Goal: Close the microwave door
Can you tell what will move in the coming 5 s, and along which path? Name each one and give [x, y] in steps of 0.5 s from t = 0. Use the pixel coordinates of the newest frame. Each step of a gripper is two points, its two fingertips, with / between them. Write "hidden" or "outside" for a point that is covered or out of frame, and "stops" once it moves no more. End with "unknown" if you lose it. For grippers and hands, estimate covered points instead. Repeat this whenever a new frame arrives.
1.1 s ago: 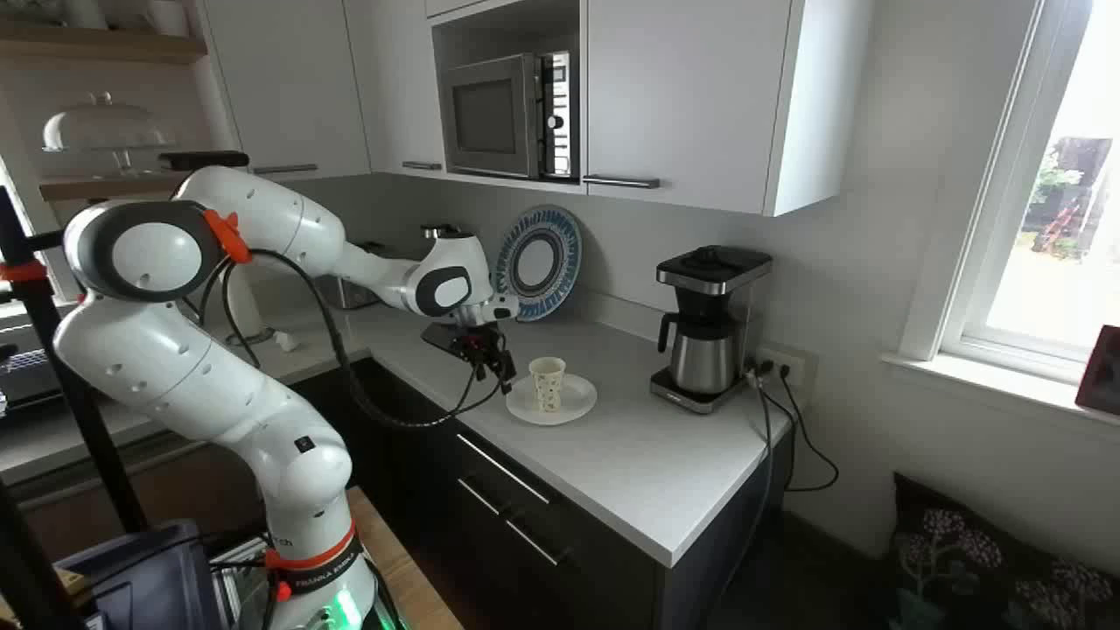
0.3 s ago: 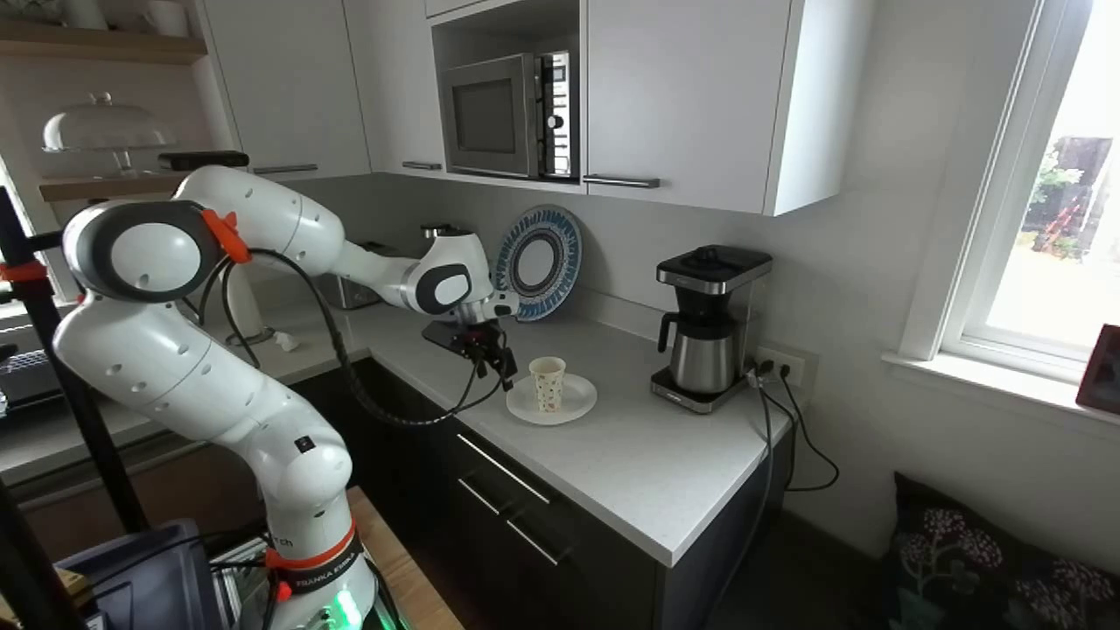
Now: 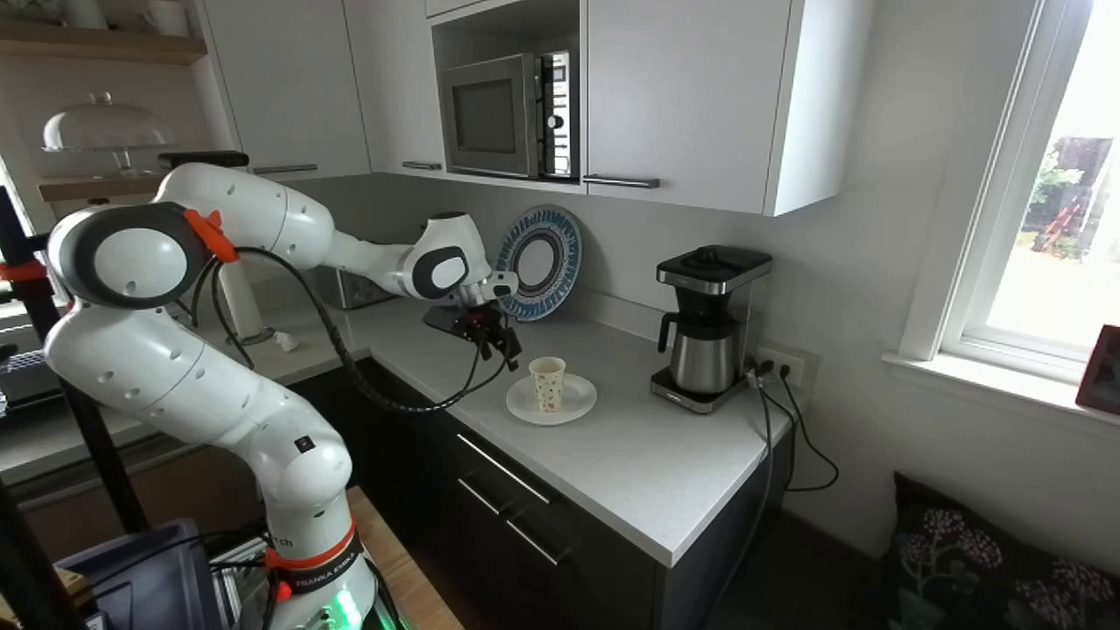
gripper: [515, 370]/[490, 360] [519, 332]/[493, 329] [520, 299]/[494, 301] [521, 288]/[494, 291] [523, 237]/[496, 242] [513, 170]/[485, 175] [515, 162]/[486, 166] [515, 159]/[486, 163] [514, 132]/[486, 138] [517, 131]/[501, 135] [519, 129]/[519, 129]

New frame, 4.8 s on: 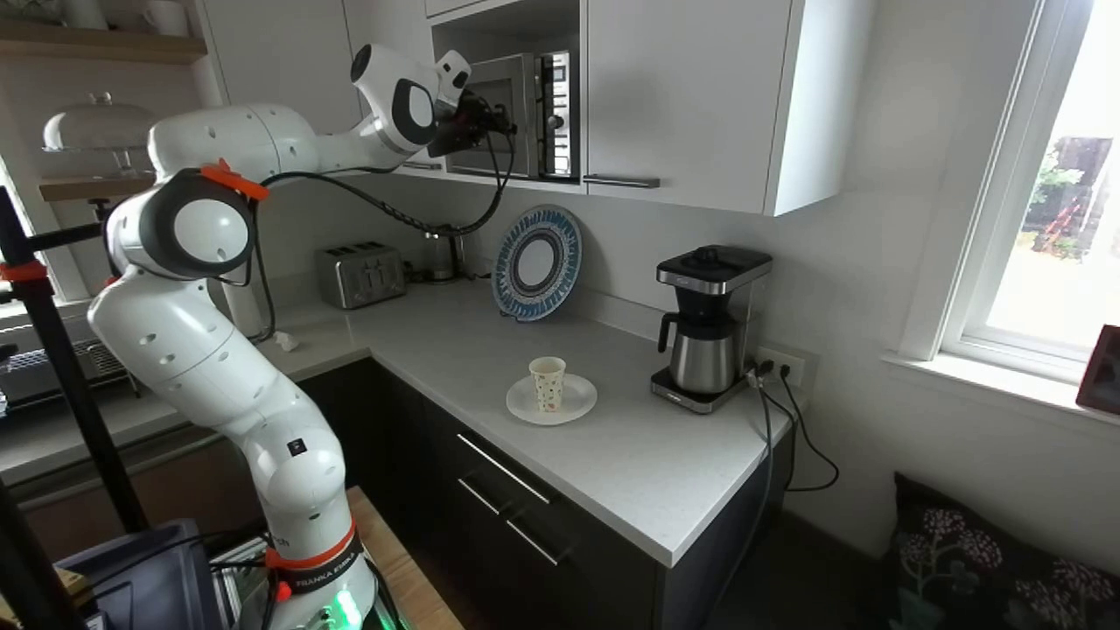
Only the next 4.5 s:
gripper: [518, 130]/[511, 132] [525, 128]/[525, 128] [533, 126]/[533, 126] [535, 126]/[535, 126] [540, 127]/[540, 127] [540, 123]/[536, 124] [531, 114]/[512, 118] [508, 93]/[482, 101] [484, 103]/[458, 112] [454, 101]/[429, 112]

